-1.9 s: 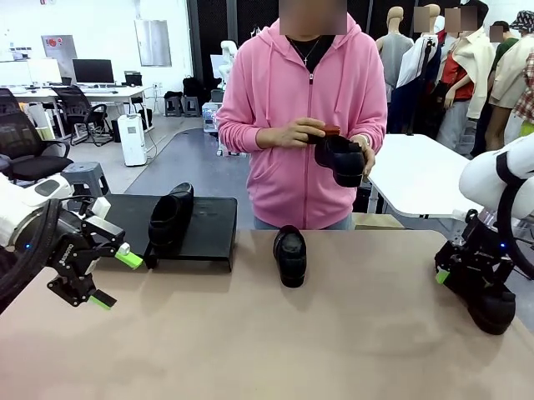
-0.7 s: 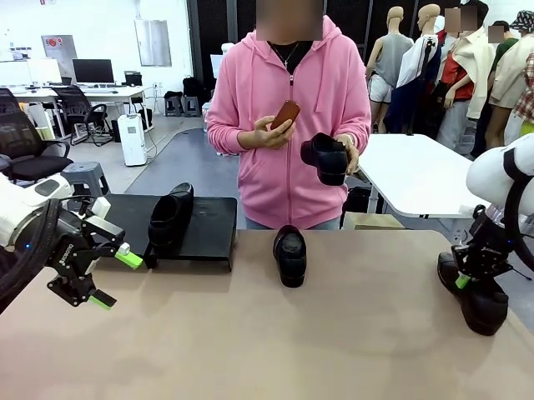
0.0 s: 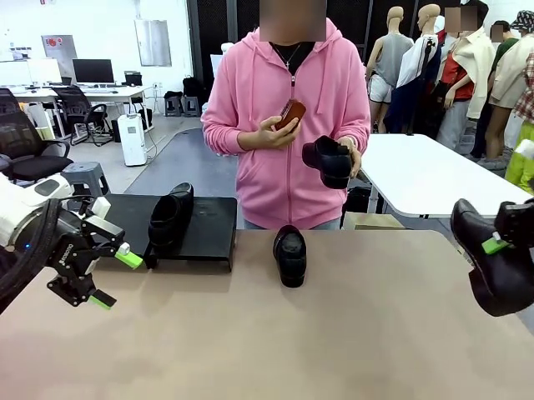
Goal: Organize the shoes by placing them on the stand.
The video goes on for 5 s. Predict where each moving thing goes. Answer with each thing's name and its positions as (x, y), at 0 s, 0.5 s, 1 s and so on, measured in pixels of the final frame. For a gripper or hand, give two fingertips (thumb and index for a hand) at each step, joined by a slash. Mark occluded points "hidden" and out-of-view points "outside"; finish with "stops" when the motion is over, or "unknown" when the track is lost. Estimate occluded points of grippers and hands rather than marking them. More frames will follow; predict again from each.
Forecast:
black leather shoe: (496, 258) (494, 270) (466, 239) hidden (493, 257) (345, 280) (254, 300) (247, 318) (243, 327) (239, 333) (239, 334)
black leather shoe: (328, 162) (330, 187) (330, 235) (329, 258) stops
brown shoe brush: (290, 117) (289, 119) (281, 158) (261, 201) (246, 227) hidden hidden hidden hidden hidden hidden
hand on the left: (281, 118)/(297, 119) (285, 116)/(297, 121) (277, 158)/(286, 164) (257, 204)/(254, 216) (241, 222)/(236, 228) (235, 221)/(230, 229) (230, 219)/(225, 228) (228, 214)/(222, 224) (234, 216)/(228, 226) (241, 220)/(235, 229) (246, 222)/(240, 231)
hand on the right: (340, 144)/(352, 177) (344, 173)/(355, 200) (343, 227)/(352, 248) (343, 246)/(349, 266) (347, 224)/(350, 232) (343, 227)/(347, 234) (339, 229)/(344, 236) (337, 231)/(341, 238) (345, 231)/(349, 238) (355, 231)/(359, 238) (360, 231)/(364, 239)
robot's right gripper: (488, 251)/(486, 250) (483, 259)/(482, 259) (479, 230)/(478, 229) outside (462, 237)/(460, 236) (271, 263)/(269, 262) (247, 279)/(245, 279) (239, 302)/(237, 302) (224, 322)/(222, 322) (226, 319)/(207, 317) (291, 288)/(245, 284)

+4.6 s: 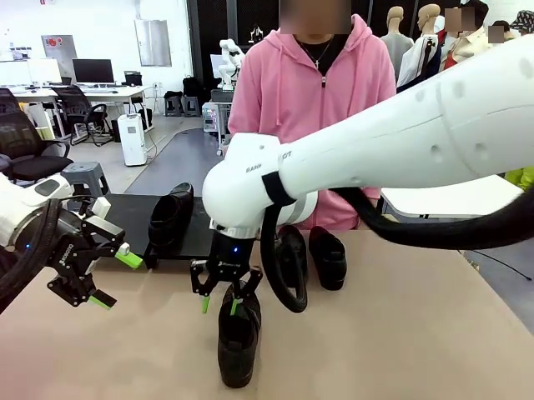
hand on the left: (243, 221)/(237, 230) (246, 223)/(241, 232) (250, 225)/(245, 233) (254, 227)/(249, 235) (253, 226)/(247, 234) stops
hand on the right: (357, 231)/(361, 238) (360, 231)/(364, 239) (363, 232)/(367, 239) (366, 233)/(370, 240) (369, 230)/(373, 238) (372, 228)/(376, 237) stops
robot's left gripper: (137, 267)/(113, 304) (137, 267)/(113, 304) (137, 267)/(113, 304) (137, 267)/(113, 304) (137, 267)/(113, 304) (137, 267)/(113, 304) (142, 264)/(117, 302) (253, 260)/(217, 287) (255, 261)/(218, 287) (257, 263)/(220, 288) (237, 299)/(193, 313)
robot's right gripper: (229, 314)/(205, 312) (318, 284)/(268, 280) (428, 308)/(393, 291) (446, 299)/(419, 274) stops

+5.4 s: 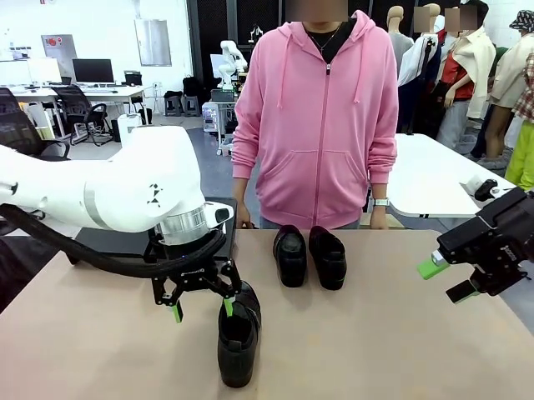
black leather shoe: (239, 334) (239, 334) (233, 331) (231, 325) (232, 317) (219, 293) (203, 263) (194, 240) (187, 203) (201, 198) (209, 204)
robot's left gripper: (230, 313)/(185, 318) (229, 321)/(186, 325) (230, 320)/(194, 323) (222, 321)/(205, 323) (218, 318)/(216, 318) (204, 268)/(202, 269) (172, 251)/(170, 252) (182, 253)/(179, 254) (171, 197)/(169, 197) (191, 198)/(189, 198) (190, 204)/(188, 204)

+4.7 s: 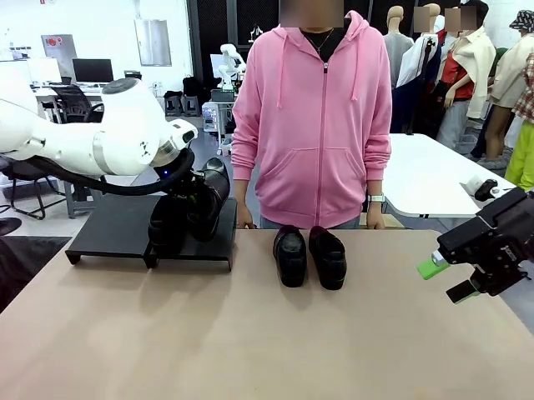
black leather shoe: (209, 200) (209, 206) (210, 212) (210, 218) stops
robot's left gripper: (194, 201)/(193, 201) (192, 206)/(190, 207) (202, 205)/(194, 206) (217, 190)/(194, 193) (250, 174)/(218, 189) (195, 226)/(161, 248) (177, 231)/(146, 255) (181, 240)/(148, 262) stops
robot's right gripper: (450, 299)/(422, 274) (450, 299)/(422, 274) (450, 299)/(422, 274) (450, 299)/(422, 274) (450, 299)/(422, 275) (450, 299)/(422, 275) (450, 299)/(422, 274) (450, 299)/(422, 274) (450, 299)/(422, 275) (444, 296)/(414, 274) (367, 239)/(330, 234)

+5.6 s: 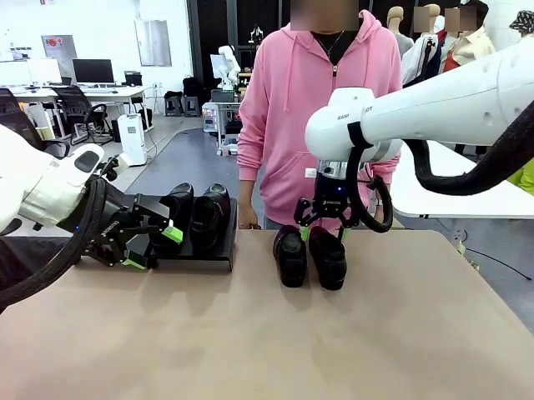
black leather shoe: (290, 256) (290, 256) (290, 256) (290, 256) (290, 256) (290, 256) (290, 253) (289, 250) (289, 247) (288, 280) (290, 286)
robot's right gripper: (343, 240)/(308, 238) (331, 240)/(298, 241) (315, 242)/(283, 241) (315, 246)/(284, 245) (311, 252)/(280, 250) (304, 255)/(288, 253) (300, 256)/(298, 256) (299, 256)/(298, 256) (303, 239)/(302, 239) (310, 280)/(309, 280) (310, 281)/(309, 281)

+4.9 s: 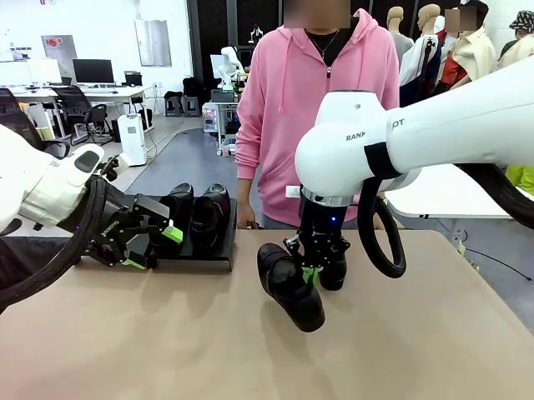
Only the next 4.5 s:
black leather shoe: (290, 287) (269, 301) (236, 328) (230, 332) stops
hand on the right: (370, 226)/(375, 234) (370, 226)/(375, 234) (370, 226)/(375, 234) (371, 227)/(376, 234) (373, 227)/(378, 235) (374, 227)/(379, 236) (375, 228)/(380, 237) (375, 229)/(379, 238) (370, 231)/(373, 239) (358, 233)/(363, 241)
robot's right gripper: (311, 281)/(309, 281) (283, 289)/(281, 288) (243, 327)/(242, 326) (244, 337)/(230, 330) (300, 332)/(259, 318) (474, 326)/(414, 297) outside/(500, 252) outside/(495, 261) stops

